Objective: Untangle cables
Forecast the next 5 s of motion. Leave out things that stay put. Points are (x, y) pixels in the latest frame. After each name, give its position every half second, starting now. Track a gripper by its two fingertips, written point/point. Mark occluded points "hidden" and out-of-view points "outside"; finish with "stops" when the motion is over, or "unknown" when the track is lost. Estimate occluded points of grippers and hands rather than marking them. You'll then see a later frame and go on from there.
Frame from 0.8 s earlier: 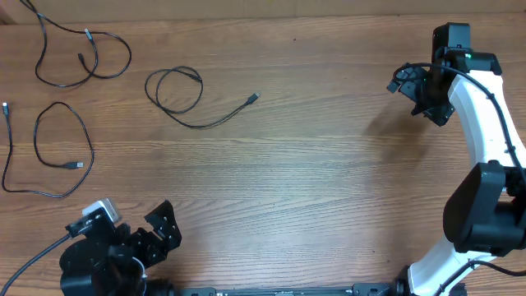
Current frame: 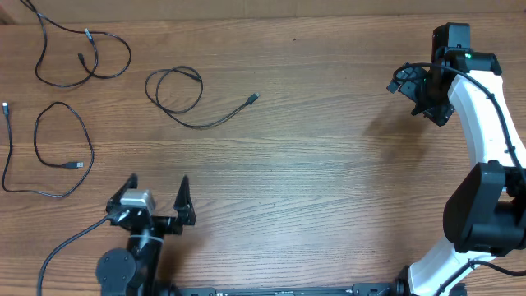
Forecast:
robot's right gripper: (394, 90)/(427, 113) (394, 90)/(427, 113) (394, 90)/(427, 113) (394, 90)/(427, 113) (406, 68)/(440, 94) (442, 39)/(481, 67) (443, 162)/(482, 172) (409, 154)/(452, 156) (388, 164)/(433, 164) stops

